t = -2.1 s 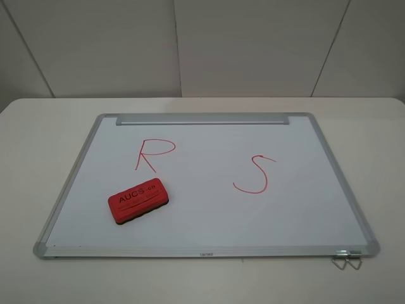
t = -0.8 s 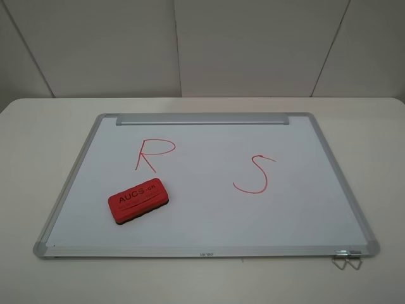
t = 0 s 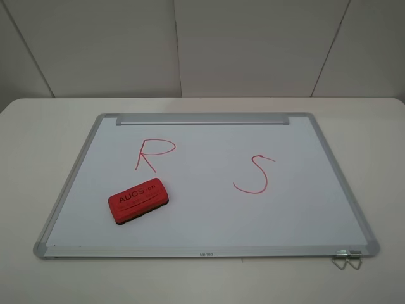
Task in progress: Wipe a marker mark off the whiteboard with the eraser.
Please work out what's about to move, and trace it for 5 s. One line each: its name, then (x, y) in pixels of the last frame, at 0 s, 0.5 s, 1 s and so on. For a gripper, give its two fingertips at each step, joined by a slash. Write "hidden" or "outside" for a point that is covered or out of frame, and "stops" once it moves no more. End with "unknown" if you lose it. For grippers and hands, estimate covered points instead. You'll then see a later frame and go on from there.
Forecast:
black robot gripper: outside outside outside (111, 192)/(93, 171) (139, 205)/(124, 181) (143, 209)/(127, 184) (147, 212)/(129, 186) (146, 217)/(130, 189) stops

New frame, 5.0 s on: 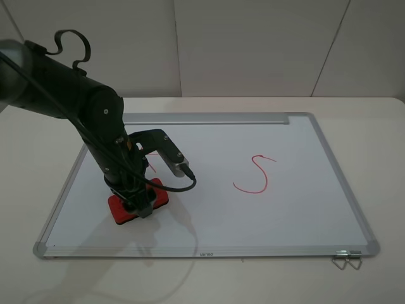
red whiteboard eraser: (138, 201) (137, 192) (135, 184) (111, 163) (115, 147) (124, 148) (146, 154) (176, 158) (183, 164) (139, 170) (99, 181)
black robot gripper: (147, 215)/(132, 191) (148, 204)/(130, 182) (149, 193)/(128, 174) (125, 165)/(97, 160) (128, 146)/(101, 146) (137, 149)/(111, 149) (159, 155)/(133, 153) (188, 160)/(161, 155) (195, 166)/(169, 160) (152, 172)/(124, 168) (114, 183)/(84, 181)

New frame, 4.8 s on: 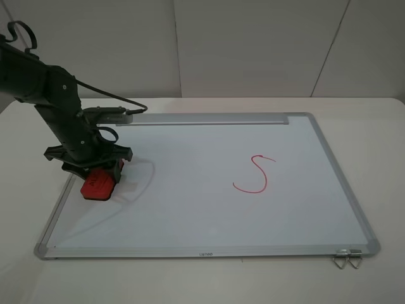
red whiteboard eraser: (103, 178) (94, 186) (85, 195) (76, 203) (77, 204) stops
black robot gripper: (118, 180)/(88, 178) (110, 188)/(78, 187) (101, 196)/(68, 195) (93, 204)/(58, 204) (97, 200)/(58, 200) (95, 184)/(52, 185) (55, 140)/(21, 140) outside outside outside outside

